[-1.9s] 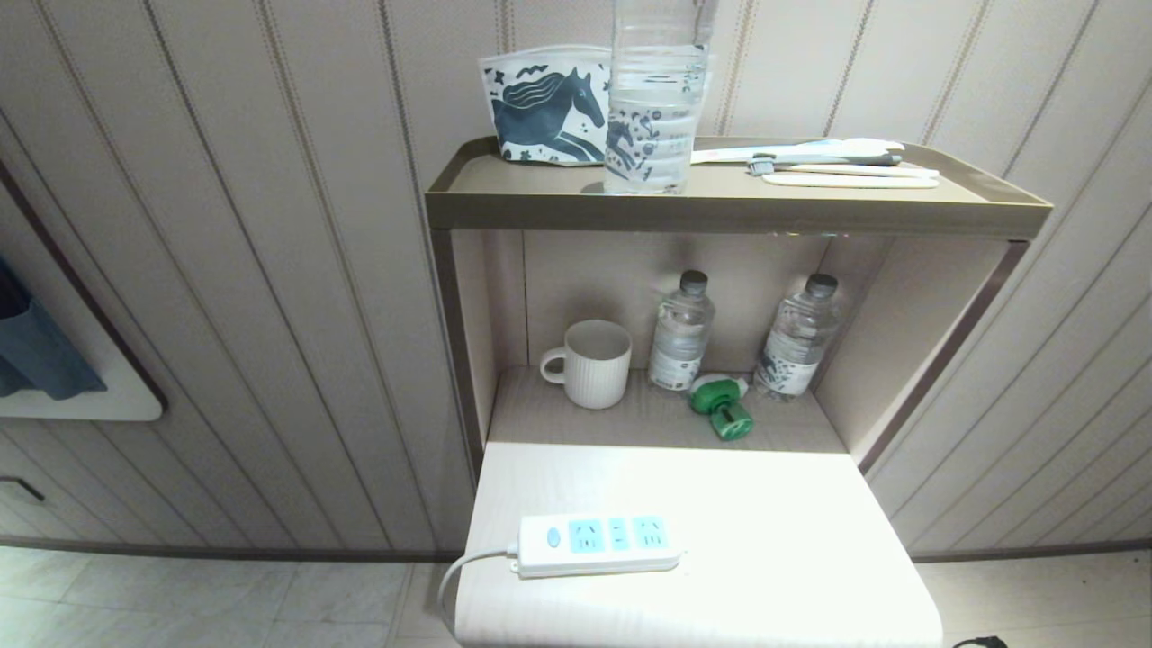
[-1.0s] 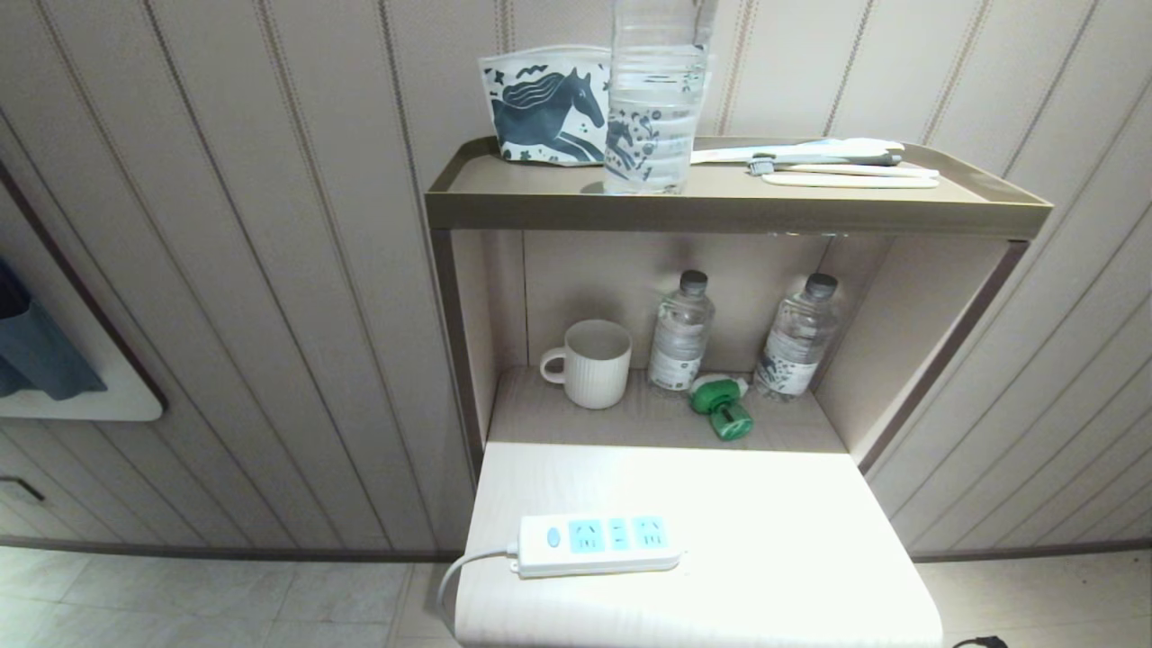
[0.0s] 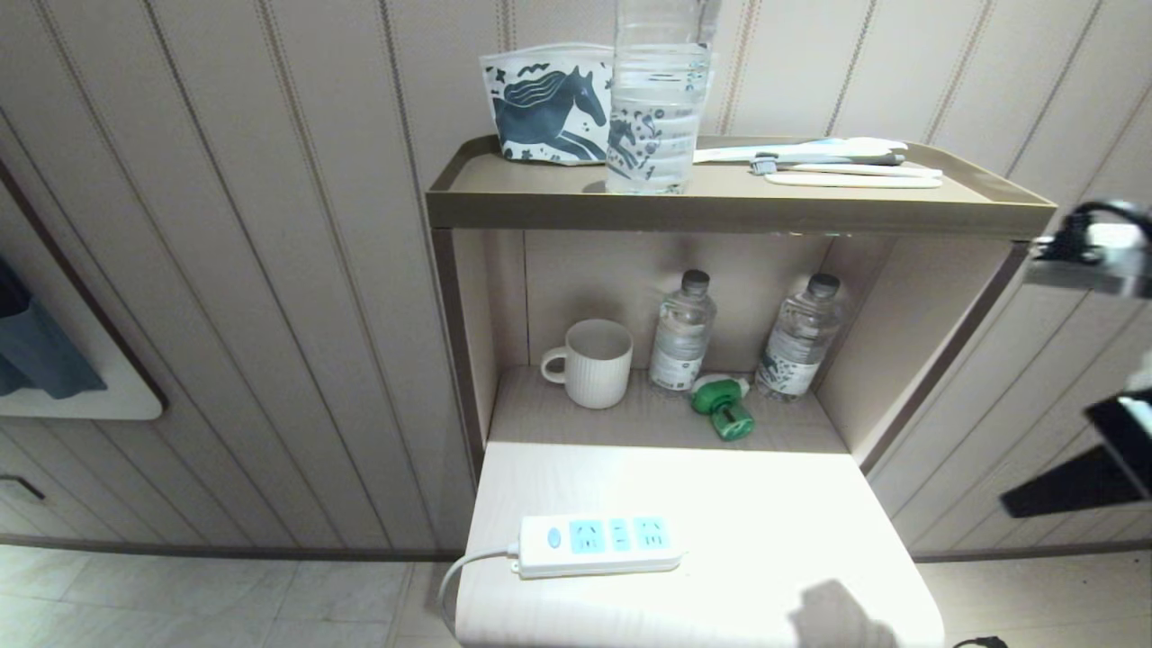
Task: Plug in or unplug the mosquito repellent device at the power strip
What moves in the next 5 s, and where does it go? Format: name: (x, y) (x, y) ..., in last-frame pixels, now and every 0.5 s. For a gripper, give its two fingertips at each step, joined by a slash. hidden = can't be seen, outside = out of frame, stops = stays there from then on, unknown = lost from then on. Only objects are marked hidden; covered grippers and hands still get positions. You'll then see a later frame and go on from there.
robot's right gripper: (1017, 532)/(1020, 531) (820, 509)/(853, 499) (756, 518)/(828, 495) (734, 526)/(816, 501) (716, 488)/(801, 470) (700, 468)/(782, 456) (701, 454)/(781, 443) (704, 444)/(782, 434) (711, 440)/(764, 432) (720, 449)/(753, 443) (742, 473)/(777, 465)

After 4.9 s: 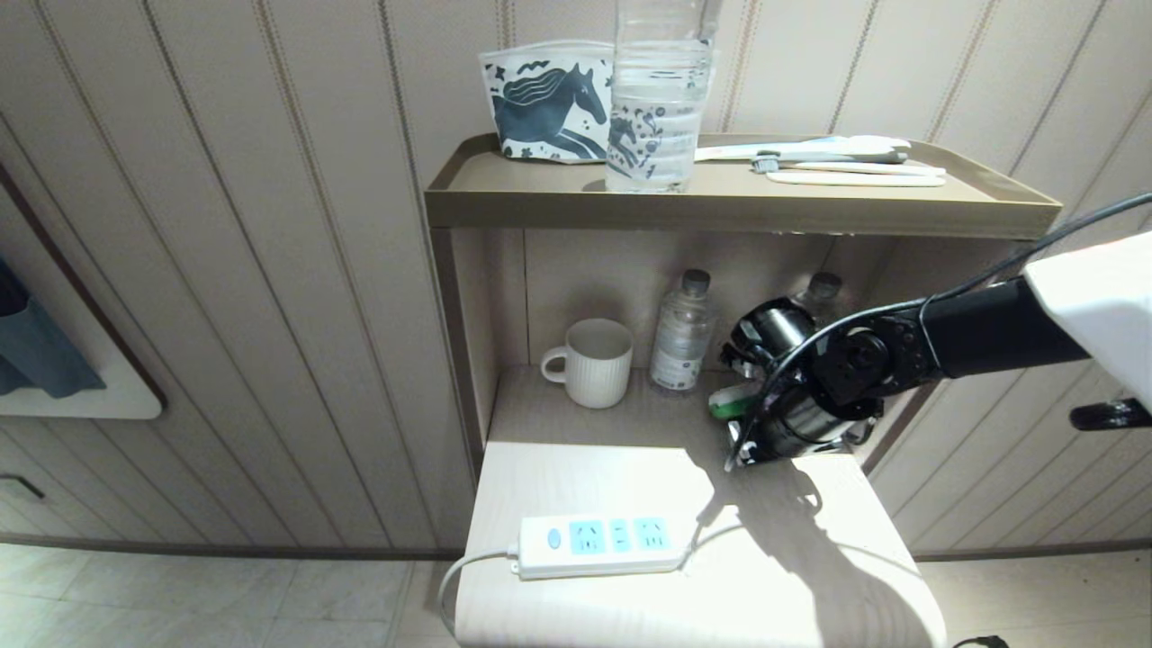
green and white mosquito repellent device: (740, 412) (758, 424) (759, 437) (761, 451) (758, 452) (771, 462) (779, 467) (777, 484) (774, 498) (776, 504) (779, 508)
robot's right gripper: (738, 468)/(773, 460) (758, 481)/(795, 473) (746, 493)/(783, 486) (750, 499)/(787, 491) (748, 508)/(785, 502) (766, 527)/(804, 518) (788, 538)/(830, 528) (786, 554)/(827, 544) (790, 560)/(830, 550) (782, 565)/(840, 551) (764, 550)/(840, 531)

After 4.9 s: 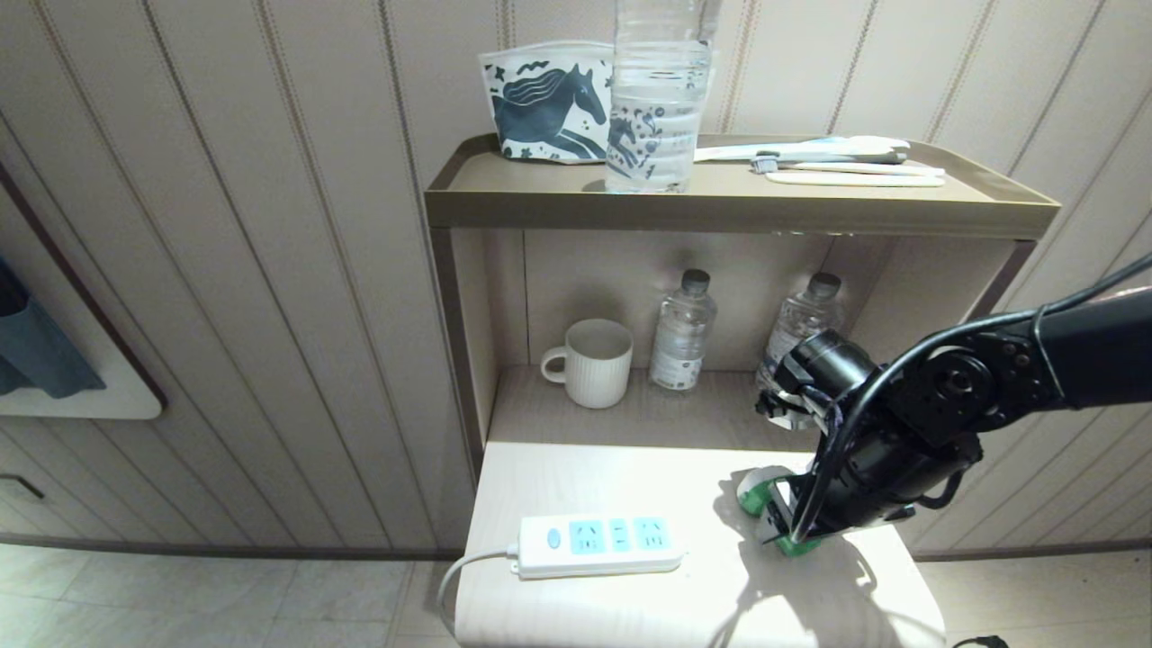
green and white mosquito repellent device: (779, 508) (779, 508) (779, 508) (778, 508) (780, 498) (800, 469) (842, 427) (853, 415) (824, 433) (779, 447) (730, 454)
robot's right gripper: (767, 554)/(842, 535) (753, 545)/(833, 521) (764, 554)/(832, 524) (785, 559)/(819, 542) (789, 563)/(824, 546) (796, 507)/(836, 496) (812, 480)/(856, 476) (823, 451)/(872, 452) (802, 472)/(851, 471) (746, 491)/(791, 485) (693, 486)/(736, 477)

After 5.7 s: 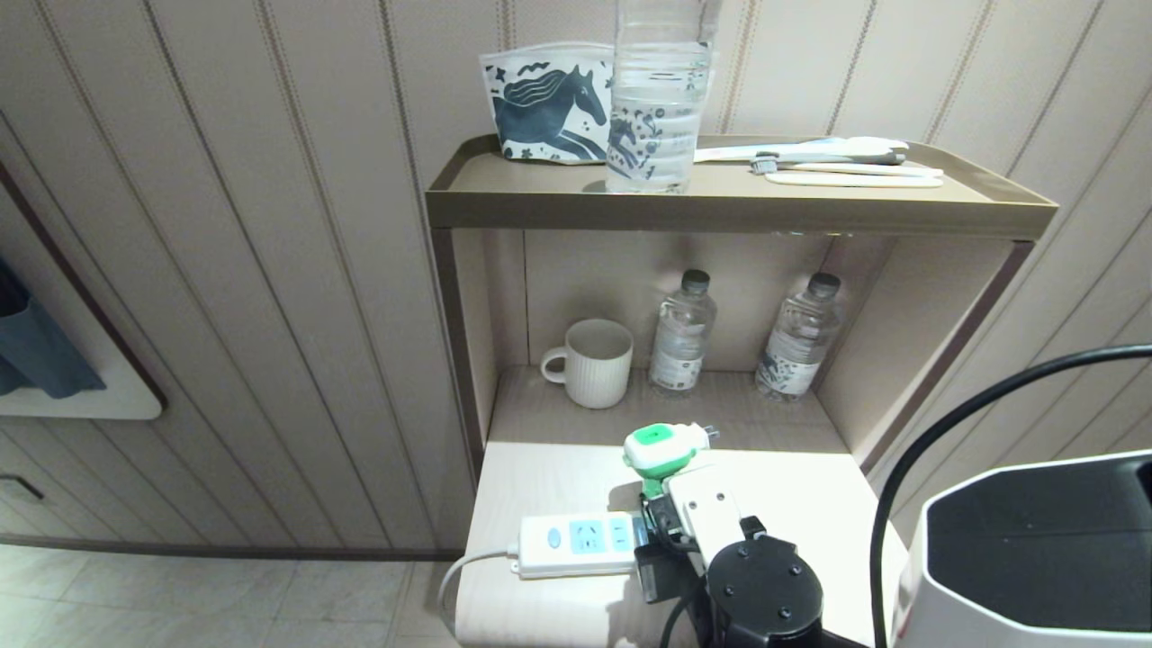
green and white mosquito repellent device: (664, 463) (678, 457) (736, 441) (775, 434) (790, 425) (810, 432) stops
robot's right gripper: (645, 509)/(686, 496) (649, 508)/(693, 494) (707, 496)/(752, 484) (746, 480)/(793, 471) (757, 473)/(805, 465) (775, 472)/(823, 469) (766, 491)/(812, 488) (763, 489)/(814, 486) (751, 484)/(836, 479) (769, 479)/(873, 468) (795, 501)/(909, 484)

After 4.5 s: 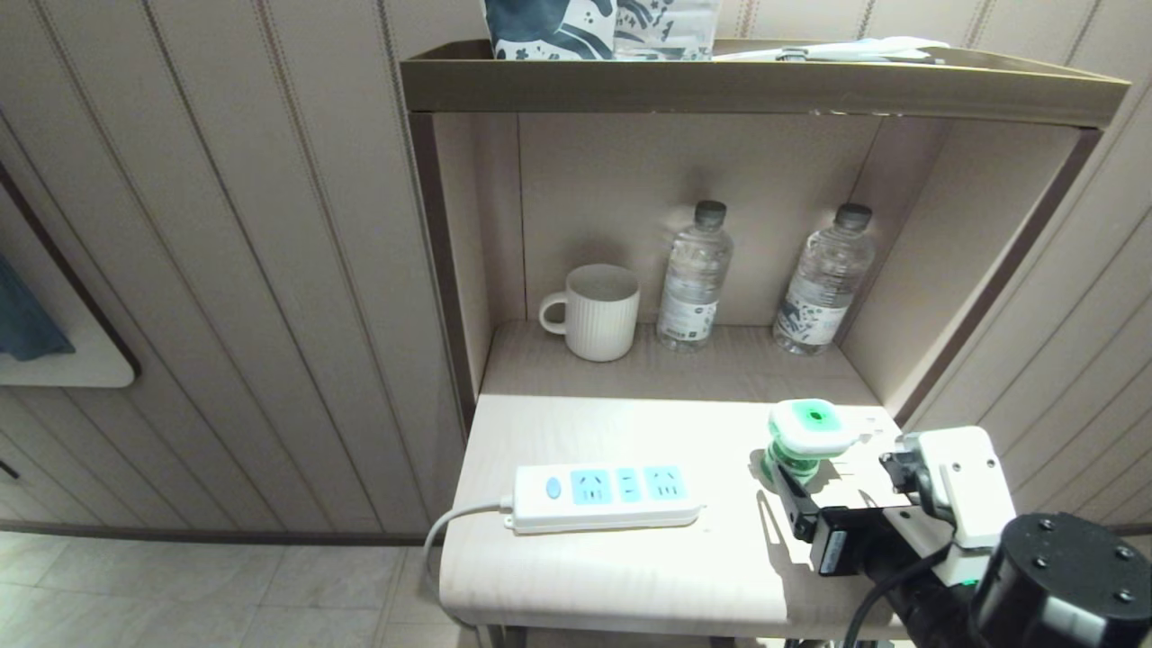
robot's right gripper: (771, 480)/(876, 469) (796, 504)/(911, 486) (822, 546)/(940, 516) (872, 529)/(962, 503) (950, 467)/(954, 466) (1047, 334)/(1053, 334) (1026, 492)/(1031, 491) (927, 506)/(931, 505) (873, 487)/(876, 486) (877, 467)/(880, 467) (855, 442)/(859, 441)

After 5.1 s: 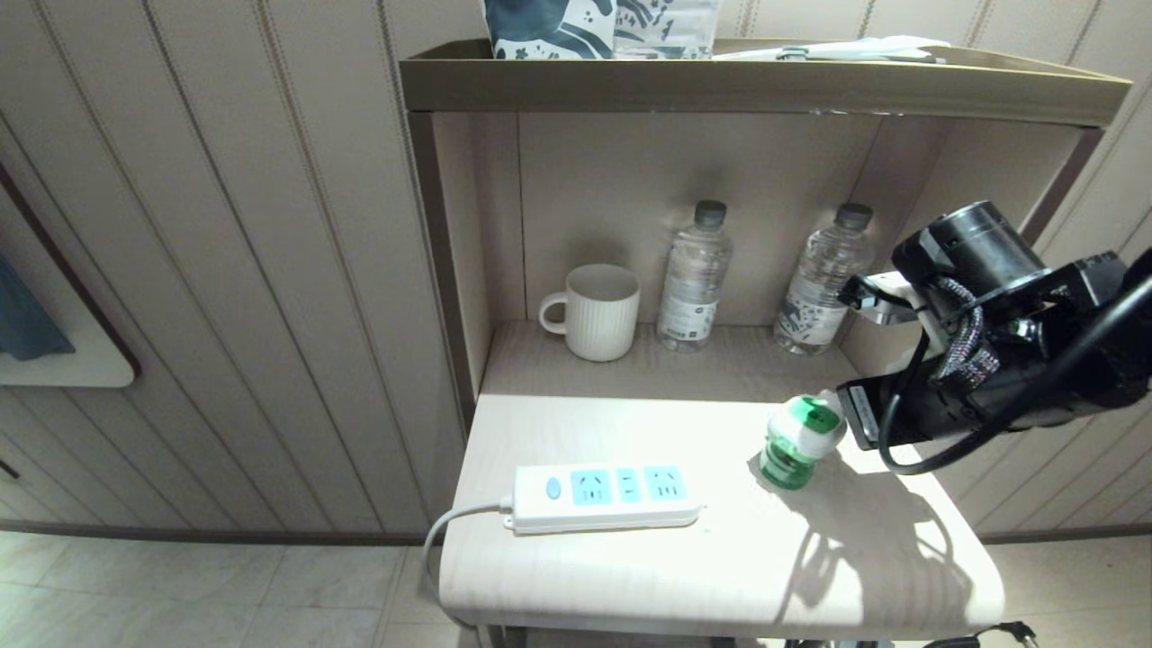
robot's right gripper: (854, 438)/(858, 437) (837, 419)/(841, 418) (816, 406)/(819, 406) (796, 393)/(799, 393) (774, 384)/(777, 383) (783, 365)/(786, 364) (822, 387)/(826, 386) (845, 413)/(849, 412) (866, 386)/(869, 385) (860, 400)/(864, 399) (852, 407)/(856, 406)

